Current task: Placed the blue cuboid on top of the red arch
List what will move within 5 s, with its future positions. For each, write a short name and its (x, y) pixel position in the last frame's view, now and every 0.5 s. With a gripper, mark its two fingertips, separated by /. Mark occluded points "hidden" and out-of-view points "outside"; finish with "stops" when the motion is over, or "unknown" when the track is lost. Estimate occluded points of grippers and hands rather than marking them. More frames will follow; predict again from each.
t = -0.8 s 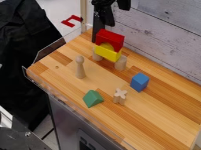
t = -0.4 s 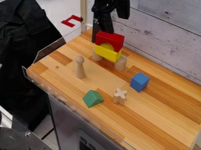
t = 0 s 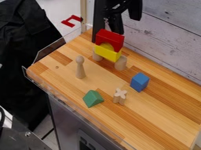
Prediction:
blue cuboid: (140, 82) (140, 82) (140, 82) (140, 82) (140, 82) (142, 82) (145, 83) (145, 78) (136, 53) (126, 29) (117, 5)
black robot gripper: (120, 34)/(136, 20) (130, 44)/(149, 32) (137, 56)/(155, 45) (138, 68)/(156, 59) (137, 79)/(154, 70) (136, 82)/(153, 74) (136, 84)/(151, 75) (134, 81)/(147, 71) (124, 57)/(137, 47) (115, 33)/(128, 24) (106, 10)/(118, 0)

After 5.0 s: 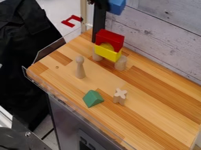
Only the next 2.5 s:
blue cuboid: (117, 5) (111, 9) (111, 19) (111, 22) (111, 27) (111, 32)
black robot gripper: (106, 10)/(118, 0) (101, 14)/(113, 4) (100, 23)/(111, 13) (101, 26)/(112, 16) (101, 32)/(112, 21) (101, 36)/(112, 26)

